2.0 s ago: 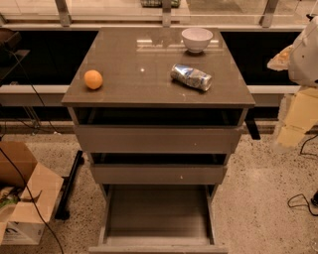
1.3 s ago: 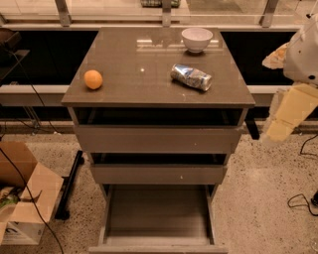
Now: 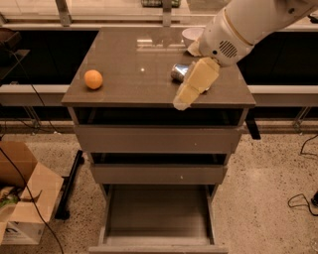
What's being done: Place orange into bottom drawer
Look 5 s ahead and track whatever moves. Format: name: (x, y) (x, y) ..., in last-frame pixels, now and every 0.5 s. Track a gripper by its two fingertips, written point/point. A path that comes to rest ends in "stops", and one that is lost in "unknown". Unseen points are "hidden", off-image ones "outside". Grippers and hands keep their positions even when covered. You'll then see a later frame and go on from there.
robot gripper: (179, 106)/(189, 50) (176, 107)/(188, 53) (163, 112)/(178, 64) (148, 109)/(166, 68) (135, 105)/(153, 65) (124, 101)/(142, 63) (122, 101)/(141, 65) (107, 96)/(126, 60) (94, 93)/(113, 57) (87, 94)/(104, 62) (83, 92)/(96, 67)

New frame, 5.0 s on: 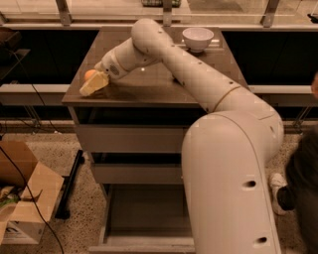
orange: (93, 79) (102, 79) (110, 78) (127, 88) (147, 106) (162, 125) (163, 137) (169, 147) (171, 161) (172, 172) (169, 178)
robot gripper: (83, 92)/(96, 67) (94, 90)/(103, 70) (104, 87)/(110, 72) (119, 97)/(127, 82) (139, 116)/(147, 100) (155, 135)/(161, 119) (157, 147)/(163, 131) (162, 156)/(168, 142) (164, 169)/(170, 156) (166, 179)/(172, 168) (163, 185)/(169, 173)

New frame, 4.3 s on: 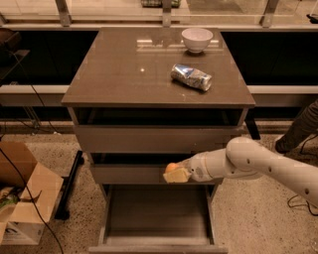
orange: (172, 170) (170, 176) (168, 181) (165, 188) (162, 197) (159, 204) (158, 207) (157, 211) (157, 216) (159, 220) (160, 224)
robot gripper: (166, 178)/(172, 166) (164, 183)/(170, 171) (162, 188)/(168, 177) (160, 194)/(165, 184) (157, 203)/(162, 193) (154, 209)/(159, 201) (153, 212)/(158, 203) (151, 216)/(158, 207) (151, 220)/(158, 212) (153, 224)/(159, 216) (154, 228)/(160, 220)

